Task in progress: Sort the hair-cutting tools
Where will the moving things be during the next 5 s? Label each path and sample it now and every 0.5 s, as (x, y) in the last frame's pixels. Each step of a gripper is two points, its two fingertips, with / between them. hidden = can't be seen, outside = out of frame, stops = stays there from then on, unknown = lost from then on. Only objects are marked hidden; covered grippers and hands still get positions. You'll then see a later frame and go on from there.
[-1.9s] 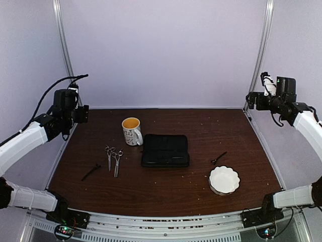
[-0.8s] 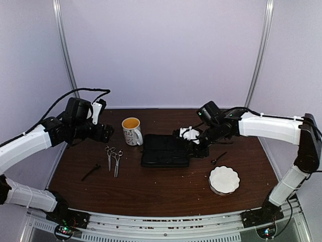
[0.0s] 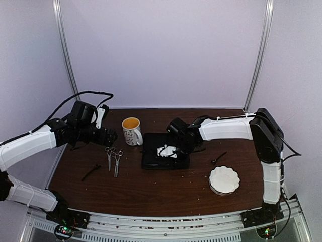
black zip tool case: (166, 151) (169, 159) (173, 176) (173, 179) stops
left gripper: (117, 136)/(111, 145) (118, 141)/(111, 150) (117, 145)/(111, 153) (117, 149)/(111, 156) (112, 155)/(108, 162) (112, 150)/(107, 157) (110, 150)/(105, 157) (110, 150)/(105, 157) (104, 158)/(99, 164) (101, 164)/(96, 168) (99, 165)/(94, 168)
right gripper: (171, 159)/(175, 162) (174, 171)/(179, 174) (181, 192)/(186, 194) (185, 196)/(190, 198) (188, 179)/(195, 183) (177, 132)/(176, 142) (176, 53)/(166, 73) (187, 35)/(169, 59) (181, 91)/(179, 96) (191, 130)/(192, 132) (199, 139)/(202, 141)

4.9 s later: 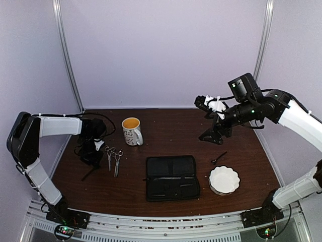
long black hair clip: (91, 172) (91, 172) (97, 174) (110, 167) (133, 156) (166, 150) (180, 151) (182, 157) (178, 160) (176, 161) (173, 163)
left gripper: (99, 165)/(94, 168) (97, 168)/(93, 170) (102, 170)/(98, 172) (114, 163)/(111, 164) (138, 152)/(135, 153) (166, 149)/(163, 150) (179, 152)/(175, 153) (183, 157)/(179, 158) (179, 160)/(175, 161) (177, 162)/(173, 162) (174, 164)/(171, 164)
right gripper: (199, 138)/(202, 140) (204, 145)/(207, 147) (207, 143)/(209, 145) (210, 143)/(212, 145) (214, 139)/(217, 142) (220, 132)/(222, 135) stops

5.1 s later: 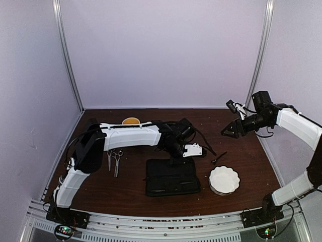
left gripper: (174, 164)/(171, 164) (172, 165)/(168, 165) (170, 165)/(166, 165) (169, 163)/(164, 164) (169, 162)/(164, 163) (173, 153)/(163, 151) (176, 137)/(161, 142) (165, 125)/(152, 136) (160, 111)/(150, 124) (160, 109)/(149, 123) (159, 113)/(147, 127)
right gripper: (221, 133)/(223, 135) (221, 133)/(223, 135) (220, 134)/(222, 136) (219, 134)/(221, 136) (219, 134)/(221, 136) (222, 129)/(224, 131) (228, 125)/(231, 126) (224, 135)/(228, 134) (222, 148)/(226, 147) (220, 155)/(225, 153) (219, 157)/(223, 155)

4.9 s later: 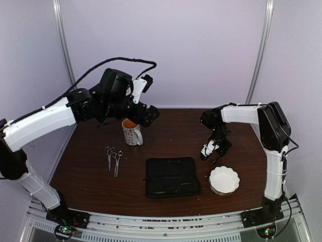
black hair clip: (219, 158) (217, 157) (217, 158) (205, 150) (175, 153) (163, 159) (152, 164) (144, 169) (135, 174) (130, 177) (130, 177)
left gripper: (159, 113)/(147, 127) (158, 114)/(146, 128) (158, 114)/(146, 128) (148, 116)/(138, 130) (127, 138)/(120, 154) (123, 146)/(116, 160) (119, 152)/(112, 166) (119, 152)/(112, 166) (121, 154)/(112, 166) (125, 160)/(111, 167) (126, 171)/(112, 172)
right gripper: (219, 157)/(223, 154) (214, 159)/(217, 157) (214, 159)/(217, 158) (201, 150)/(205, 150) (174, 153)/(177, 154) (162, 159)/(165, 160) (151, 164)/(154, 165) (144, 168)/(148, 169) (153, 165)/(158, 167) (175, 160)/(181, 162) (192, 162)/(197, 164)

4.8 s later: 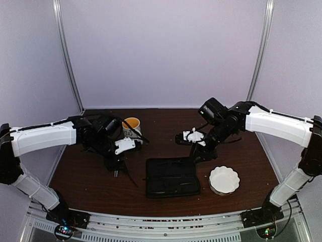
black hair clip: (130, 177) (130, 177) (131, 177) (133, 176) (133, 175) (134, 175) (134, 175) (133, 172) (139, 161) (145, 163) (148, 167)
left gripper: (125, 168)/(110, 170) (129, 174)/(115, 174) (132, 176)/(119, 176) (132, 175)/(119, 174) (131, 174)/(118, 174) (130, 175)/(117, 175) (129, 176)/(117, 176) (125, 173)/(119, 173) (134, 161)/(130, 161) (140, 164)/(136, 164) (143, 168)/(140, 168)
right gripper: (191, 161)/(196, 163) (194, 163)/(198, 165) (196, 164)/(199, 166) (195, 165)/(199, 167) (195, 166)/(199, 168) (195, 167)/(199, 168) (195, 167)/(199, 168) (195, 164)/(198, 165) (194, 153)/(197, 155) (193, 154)/(196, 156) (191, 156)/(194, 157)

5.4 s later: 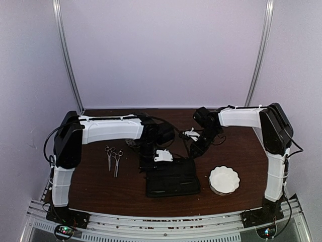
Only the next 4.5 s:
black hair clip: (150, 170) (150, 170) (150, 171) (151, 171) (154, 170) (161, 169) (163, 168) (159, 168) stops
left gripper: (146, 170)/(142, 170) (146, 170)/(142, 170) (146, 171)/(143, 171) (148, 171)/(144, 171) (150, 170)/(147, 170) (157, 169)/(154, 169) (160, 168)/(156, 168) (154, 166)/(146, 167) (152, 173)/(144, 174) (156, 172)/(149, 172)

